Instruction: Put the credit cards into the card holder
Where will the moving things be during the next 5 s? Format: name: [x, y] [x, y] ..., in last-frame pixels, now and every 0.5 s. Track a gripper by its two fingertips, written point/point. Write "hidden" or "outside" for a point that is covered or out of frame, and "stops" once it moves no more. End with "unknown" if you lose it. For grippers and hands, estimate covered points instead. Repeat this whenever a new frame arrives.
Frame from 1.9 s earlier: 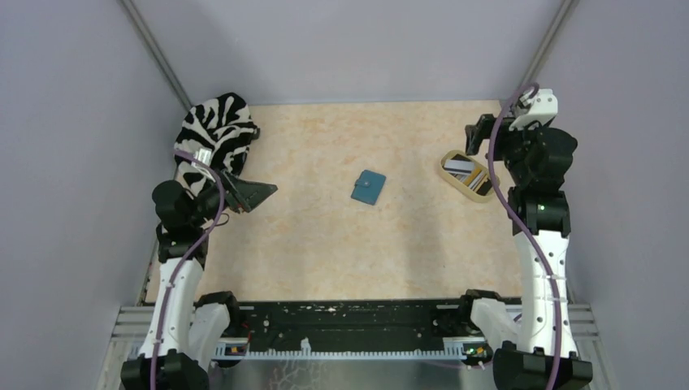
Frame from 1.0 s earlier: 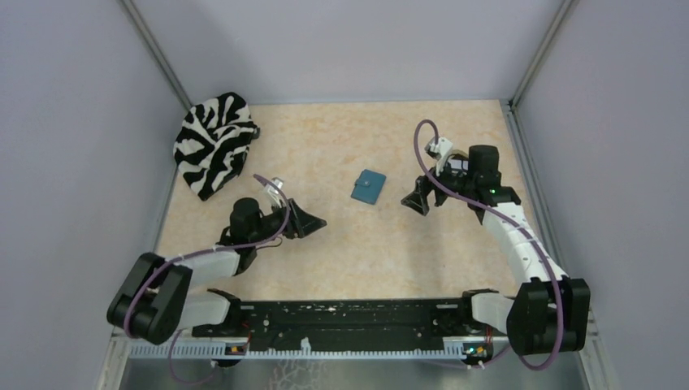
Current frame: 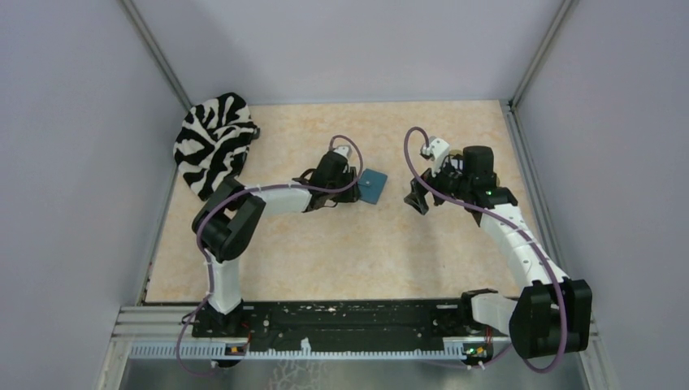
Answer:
blue card holder: [369, 186] [371, 186] [371, 186] [371, 186] [374, 186] [375, 185] [375, 185] [375, 185] [371, 200] [367, 216] [366, 222]
robot's left gripper: [351, 194]/[360, 194] [350, 195]/[360, 196] [355, 192]/[364, 193] [353, 191]/[363, 192] [356, 192]/[361, 192] [357, 209]/[357, 209] [340, 211]/[344, 212] [323, 215]/[330, 212] [326, 215]/[335, 219] [314, 216]/[329, 224] [332, 189]/[345, 196]
robot's right gripper: [405, 199]/[424, 179] [404, 199]/[423, 180] [402, 200]/[420, 181] [401, 201]/[419, 182] [401, 201]/[419, 182] [398, 219]/[410, 196] [380, 170]/[389, 155] [374, 170]/[384, 165] [380, 228]/[382, 227] [379, 219]/[381, 194] [373, 220]/[366, 199]

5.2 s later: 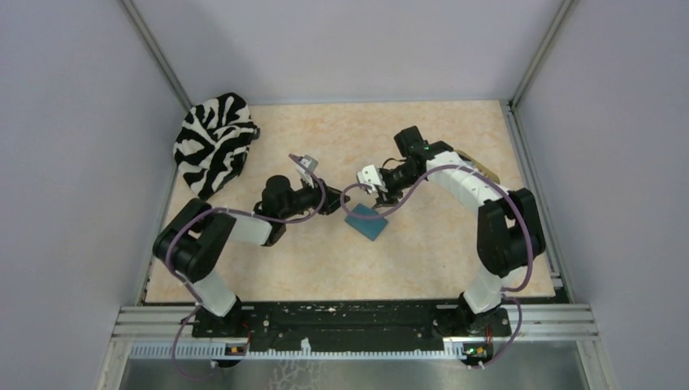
blue card holder: [366, 222] [366, 222] [366, 222] [366, 222] [366, 222] [361, 226] [356, 225] [354, 227] [352, 227] [356, 226] [362, 224]
robot's left gripper: [343, 193]/[349, 197] [347, 194]/[352, 196] [350, 198]/[351, 198] [355, 201]/[355, 201] [356, 202]/[357, 203] [341, 200]/[351, 207] [330, 218]/[342, 216] [327, 230]/[339, 219] [331, 231]/[343, 217] [336, 225]/[341, 220] [336, 226]/[343, 224]
robot's right gripper: [371, 208]/[365, 193] [369, 222]/[363, 209] [371, 224]/[367, 215] [369, 221]/[367, 218] [367, 220]/[367, 219] [362, 214]/[362, 214] [353, 208]/[353, 208] [349, 211]/[349, 211] [348, 212]/[348, 212] [349, 209]/[349, 209] [360, 202]/[360, 202]

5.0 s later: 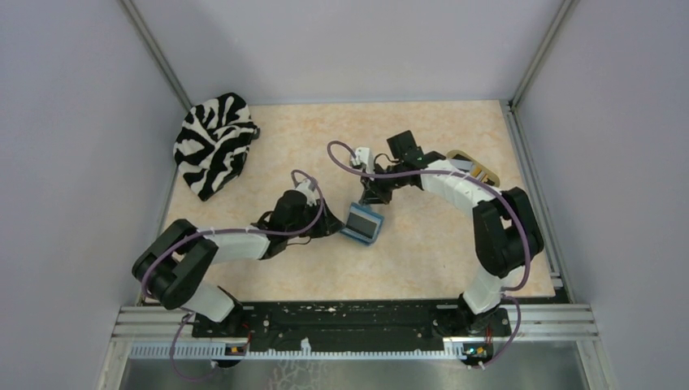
blue card holder: [363, 224] [370, 229] [378, 235] [379, 238] [379, 240] [378, 242] stops
robot's left gripper: [337, 226]/[344, 225] [348, 227]/[357, 229] [352, 233]/[357, 234] stops
robot's right gripper: [362, 202]/[362, 202] [388, 214]/[392, 207] [383, 213]/[390, 200] [383, 231]/[390, 223] [385, 232]/[392, 225] [381, 235]/[389, 229] [381, 233]/[390, 229] [372, 234]/[378, 231] [373, 233]/[378, 230] [373, 234]/[377, 220] [369, 260]/[369, 241]

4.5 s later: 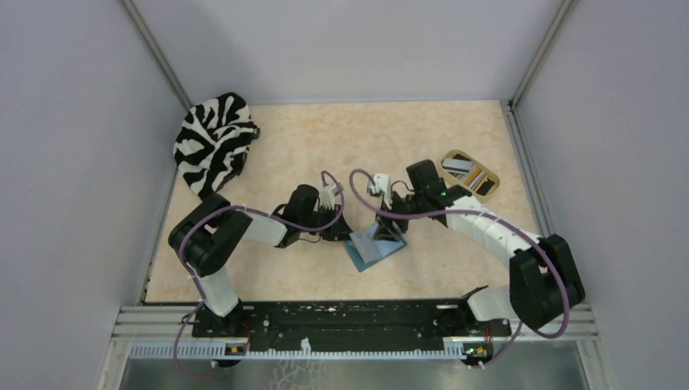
blue card holder: [376, 246] [375, 246] [375, 246] [376, 243] [378, 240] [379, 239] [379, 238] [378, 233] [377, 224] stops
robot's left gripper: [356, 237]/[356, 237] [356, 237]/[356, 237] [355, 236]/[355, 236] [353, 236]/[355, 236] [344, 240]/[348, 241] [351, 235]/[351, 235] [357, 236]/[358, 236] [364, 231]/[366, 231] [381, 222]/[383, 222] [376, 213]/[379, 214] [373, 223]/[374, 224]
robot's right gripper: [373, 237]/[376, 222] [369, 260]/[369, 241] [368, 256]/[369, 244] [369, 255]/[371, 240] [369, 249]/[372, 234] [370, 248]/[373, 234] [371, 247]/[374, 234] [373, 243]/[377, 228] [386, 220]/[392, 209] [388, 220]/[394, 211] [387, 225]/[389, 222]

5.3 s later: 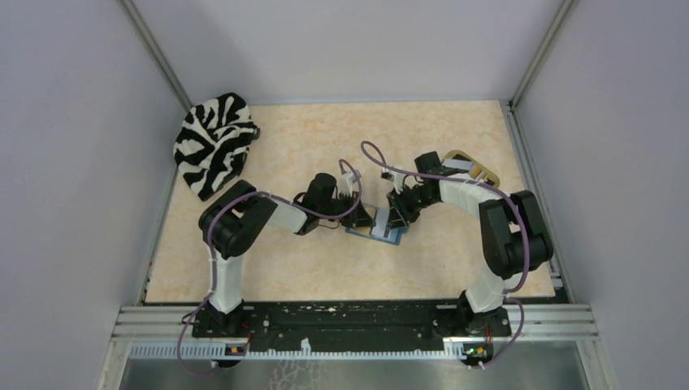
robot's left gripper: [375, 224]/[375, 224] [374, 225]/[375, 225] [374, 226]/[374, 226] [374, 226]/[374, 226] [374, 226]/[374, 226] [375, 226]/[375, 226] [375, 226]/[375, 226] [375, 226]/[375, 226] [371, 226]/[372, 226] [354, 218]/[355, 218] [334, 210]/[340, 211]
robot's right gripper: [387, 227]/[389, 225] [390, 226]/[393, 223] [392, 225]/[396, 223] [394, 225]/[399, 223] [392, 227]/[396, 226] [390, 222]/[395, 223] [387, 218]/[392, 219] [383, 216]/[386, 218] [374, 221]/[377, 222] [370, 216]/[374, 216] [372, 211]/[374, 210]

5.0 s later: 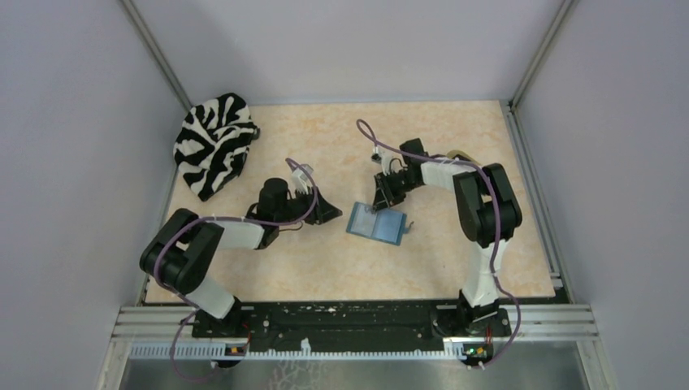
robot's left gripper: [335, 210]/[341, 211] [301, 200]/[318, 201] [294, 174]/[305, 174] [282, 138]/[286, 131] [288, 148]/[289, 142] [285, 148]/[286, 147] [277, 139]/[279, 133] [303, 156]/[313, 155] [281, 155]/[302, 162] [275, 152]/[298, 160] [275, 152]/[298, 160]
robot's right gripper: [372, 211]/[374, 210] [367, 209]/[370, 204] [363, 206]/[367, 198] [383, 183]/[388, 174] [386, 182]/[391, 173] [387, 183]/[393, 175] [404, 176]/[411, 167] [434, 166]/[457, 157] [454, 165]/[471, 173] [461, 170]/[471, 178] [461, 170]/[465, 174]

